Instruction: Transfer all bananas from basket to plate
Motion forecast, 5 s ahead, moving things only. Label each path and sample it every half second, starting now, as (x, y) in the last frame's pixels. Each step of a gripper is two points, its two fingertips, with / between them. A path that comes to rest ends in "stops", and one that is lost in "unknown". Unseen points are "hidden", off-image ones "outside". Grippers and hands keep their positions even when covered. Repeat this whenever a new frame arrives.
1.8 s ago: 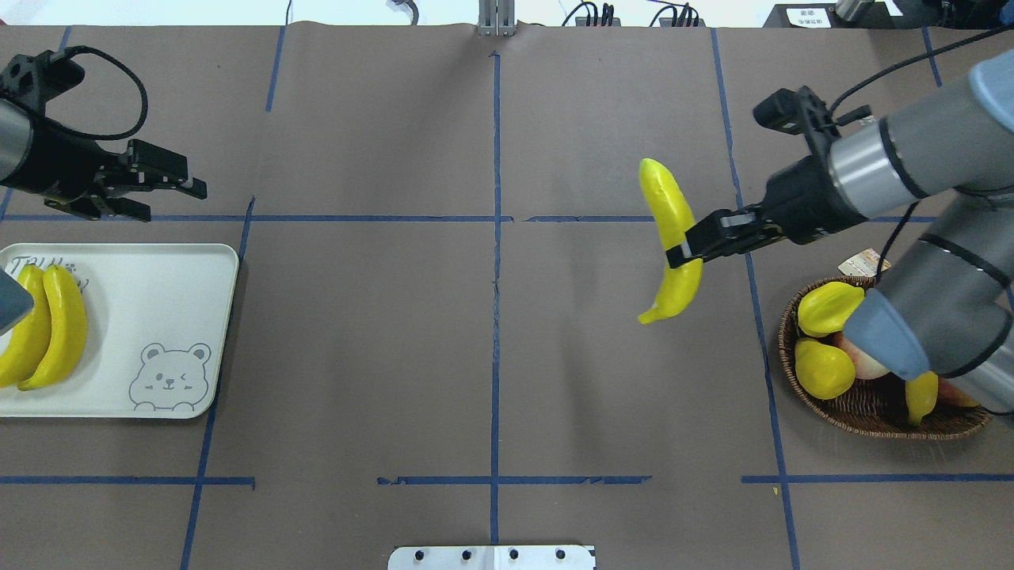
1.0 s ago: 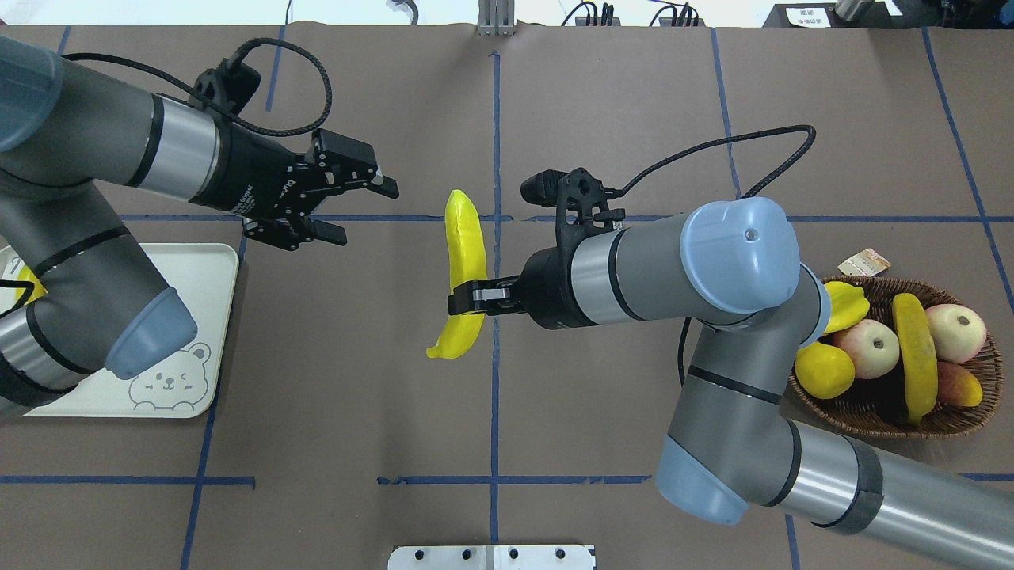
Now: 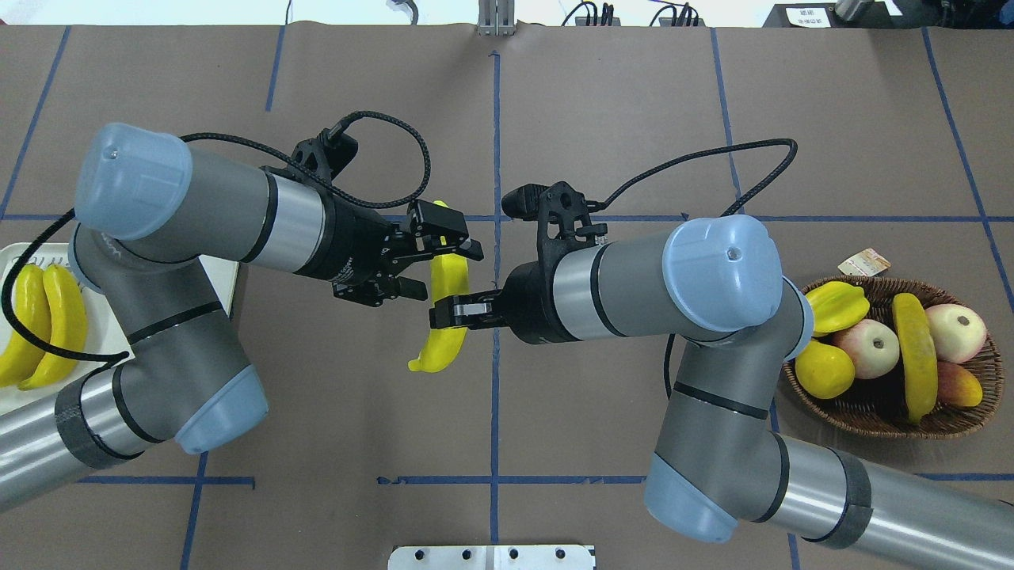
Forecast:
bright yellow banana: (447, 288) (445, 294) (444, 298) (406, 270) (279, 278) (168, 290) (140, 303) (112, 316) stops
robot's left gripper: (428, 291)/(479, 255) (447, 289)/(476, 270) (451, 287)/(471, 273) (415, 261)/(434, 246) (274, 243)/(295, 232) (160, 280)/(182, 269) (111, 294)/(136, 285) (93, 290)/(155, 272) (116, 276)/(183, 255) (152, 265)/(217, 239) (170, 270)/(234, 243)
robot's right gripper: (434, 317)/(459, 316) (433, 318)/(458, 317) (423, 319)/(472, 317) (423, 318)/(486, 317) (462, 306)/(525, 307) (506, 290)/(568, 294) (524, 283)/(585, 289) (614, 274)/(671, 282) (738, 295)/(795, 304) (847, 316)/(907, 315) (886, 339)/(952, 328)

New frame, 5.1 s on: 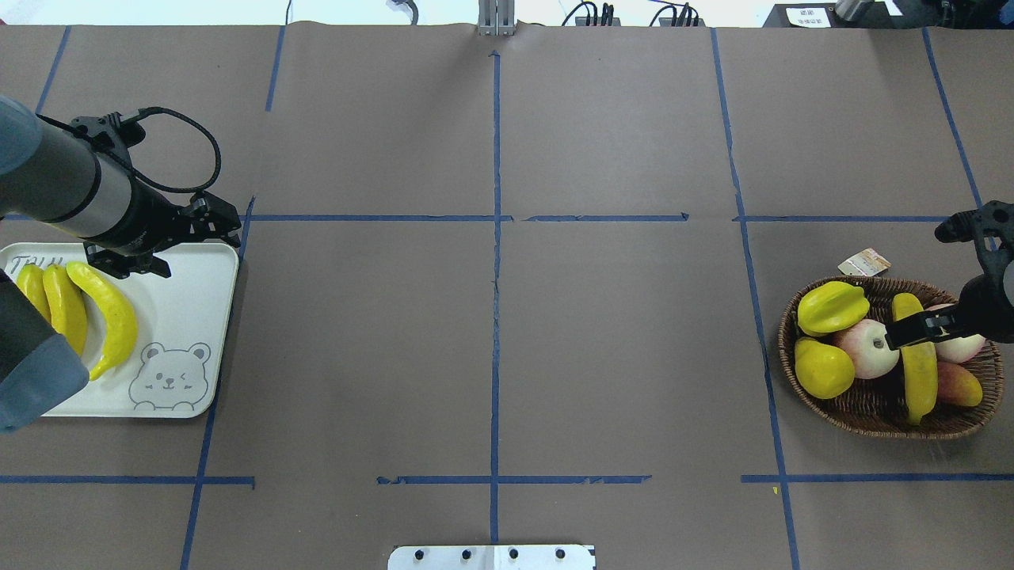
darker yellow banana: (916, 356) (916, 356) (916, 356) (924, 354) (940, 342) (977, 299) (862, 230) (724, 211) (600, 245) (497, 283) (462, 314)
robot's left gripper: (170, 270)/(235, 243) (175, 267)/(239, 240) (178, 267)/(241, 241) (179, 267)/(243, 241) (180, 268)/(244, 242) (180, 271)/(245, 245) (195, 265)/(259, 239) (241, 250)/(298, 219) (291, 250)/(339, 209) (339, 233)/(376, 179) (388, 224)/(423, 163)
robot's right gripper: (890, 343)/(955, 331) (894, 382)/(959, 366) (895, 389)/(958, 374) (898, 388)/(957, 373) (925, 366)/(956, 359) (966, 322)/(999, 314) (849, 251)/(876, 244) (694, 221)/(721, 218) (563, 245)/(592, 247) (470, 309)/(500, 310) (437, 342)/(466, 343)

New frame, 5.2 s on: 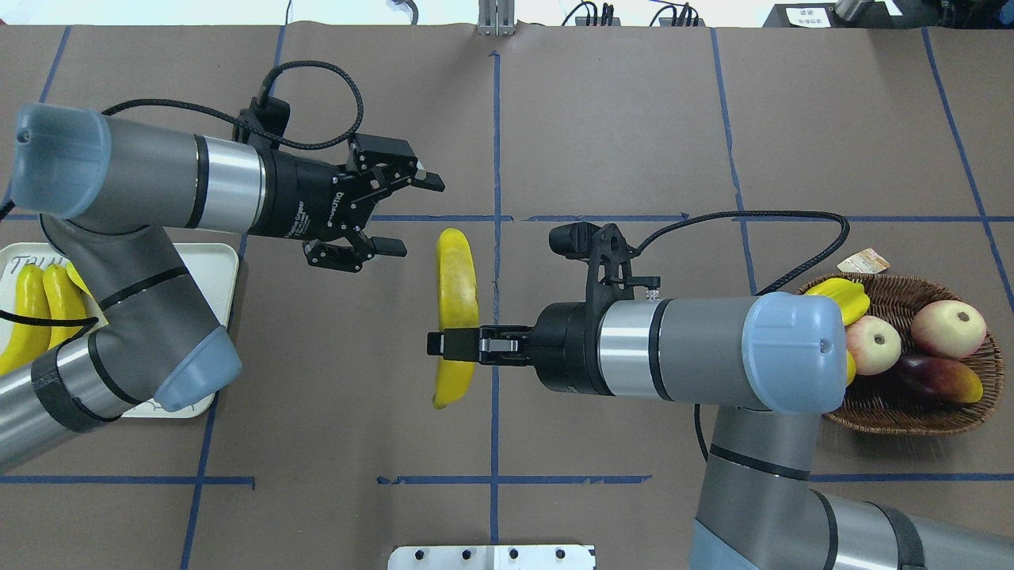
darker yellow banana: (456, 317) (452, 315) (451, 315) (449, 322) (441, 323) (381, 304) (252, 291) (174, 302) (158, 307) (168, 307) (168, 307)
robot's left gripper: (405, 244)/(440, 185) (424, 277)/(461, 221) (439, 301)/(477, 247) (457, 294)/(474, 272) (454, 296)/(469, 279) (396, 273)/(410, 258) (260, 269)/(277, 259) (163, 284)/(182, 277) (135, 286)/(177, 272) (99, 273)/(155, 257) outside/(9, 227)
robot's right gripper: (432, 342)/(461, 343) (427, 339)/(456, 340) (427, 338)/(456, 339) (427, 338)/(456, 339) (418, 333)/(473, 339) (441, 312)/(504, 323) (528, 271)/(596, 281) (584, 273)/(652, 271) (624, 257)/(692, 252) (740, 228)/(804, 217) (896, 184)/(955, 160)

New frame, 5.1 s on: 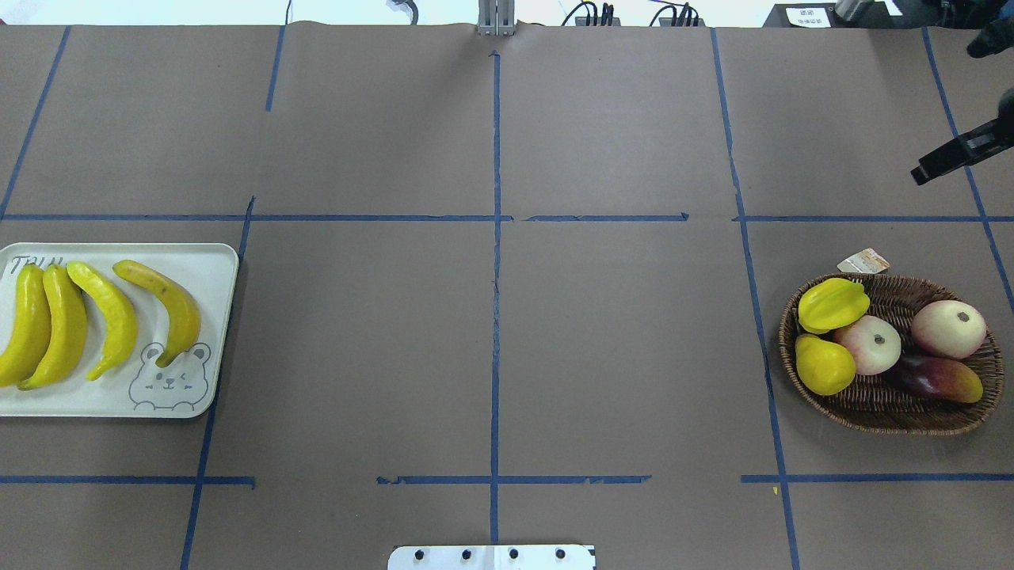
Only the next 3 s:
robot's right gripper: (914, 179)/(971, 156) outside outside outside outside outside outside

